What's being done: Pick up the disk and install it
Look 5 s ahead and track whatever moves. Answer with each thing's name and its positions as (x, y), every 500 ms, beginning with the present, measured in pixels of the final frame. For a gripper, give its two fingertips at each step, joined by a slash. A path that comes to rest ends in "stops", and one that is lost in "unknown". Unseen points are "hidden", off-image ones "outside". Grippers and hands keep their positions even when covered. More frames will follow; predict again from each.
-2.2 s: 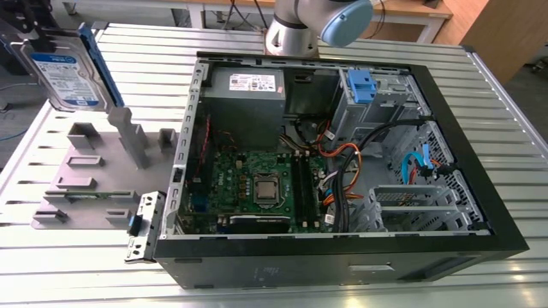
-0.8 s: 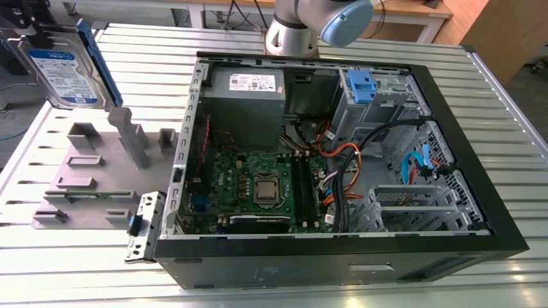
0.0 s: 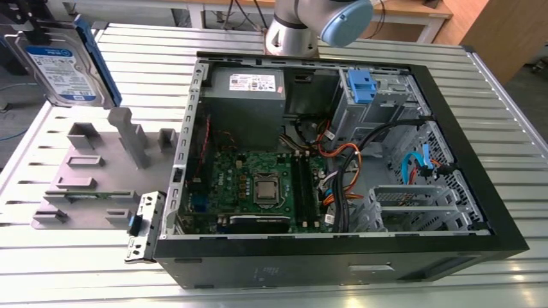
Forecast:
hard disk in blue caddy: (65, 67) (63, 64) (63, 64) (62, 63) (61, 62) (60, 60) (60, 59) (58, 56) (54, 49) (49, 42) (45, 36)
gripper: (54, 35)/(46, 46) (52, 32)/(43, 43) (52, 31)/(43, 43) (52, 32)/(43, 43) (52, 32)/(43, 43) (51, 31)/(43, 42) (49, 27)/(40, 38) (46, 22)/(37, 33) (43, 17)/(33, 28) (37, 8)/(27, 18) outside/(21, 9)

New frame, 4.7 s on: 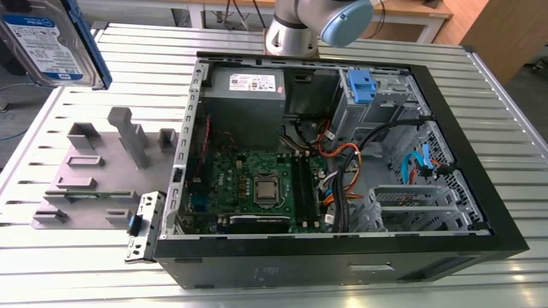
hard disk in blue caddy: (47, 39) (44, 34) (41, 28) (39, 23) (41, 22) (42, 21) (44, 21) (46, 20) (53, 21) (64, 21) (75, 22)
gripper: (35, 4)/(25, 15) outside/(20, 6) outside outside outside outside outside outside outside outside outside

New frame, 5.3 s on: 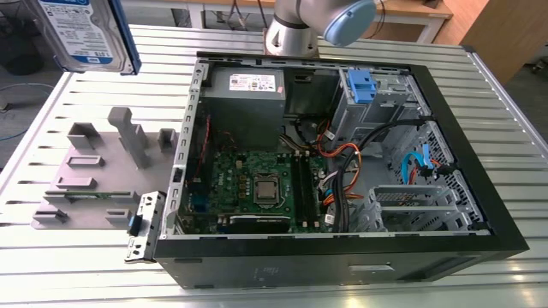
hard disk in blue caddy: (82, 22) (94, 23) (106, 23) (117, 24) (127, 24) (138, 25) (148, 25) (159, 25) (170, 26) (180, 26) (191, 27)

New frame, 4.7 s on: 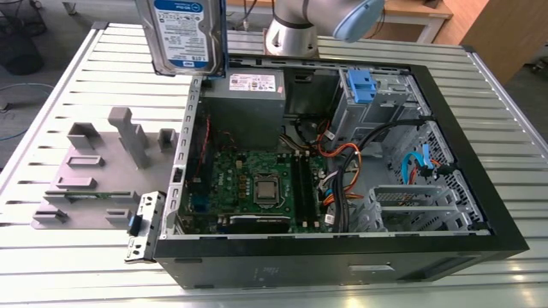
hard disk in blue caddy: (184, 27) (195, 27) (205, 28) (215, 28) (226, 29) (236, 30) (246, 30) (256, 31) (267, 32) (279, 33) (290, 35)
gripper: outside outside outside outside outside outside/(234, 1) outside/(246, 1) outside/(256, 2) outside/(268, 3) outside/(281, 4) outside/(294, 5)

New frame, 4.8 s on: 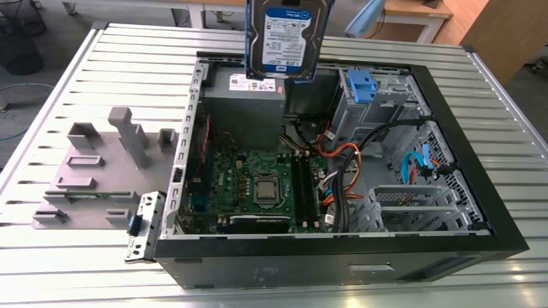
hard disk in blue caddy: (286, 34) (297, 35) (304, 36) (306, 37) (308, 38) (309, 39) (311, 41) (313, 45) (314, 51) (316, 57) (318, 64)
gripper: outside/(290, 4) outside/(301, 5) outside/(311, 6) outside/(316, 6) outside/(316, 6) outside/(317, 8) (316, 1)/(318, 12) (317, 5)/(319, 16) (318, 9)/(320, 21) (319, 15)/(322, 27) (321, 21)/(323, 33)

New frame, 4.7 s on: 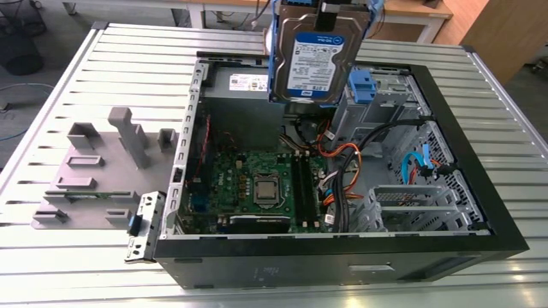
hard disk in blue caddy: (317, 60) (318, 66) (320, 72) (322, 78) (323, 85) (325, 91) (326, 97) (328, 103) (329, 109) (330, 115) (332, 122)
gripper: (320, 17)/(322, 29) (322, 23)/(324, 36) (323, 29)/(326, 43) (325, 35)/(328, 49) (327, 42)/(329, 56) (328, 48)/(331, 63) (330, 54)/(333, 70) (332, 60)/(335, 76) (333, 65)/(336, 82) (335, 72)/(338, 90) (337, 79)/(340, 97)

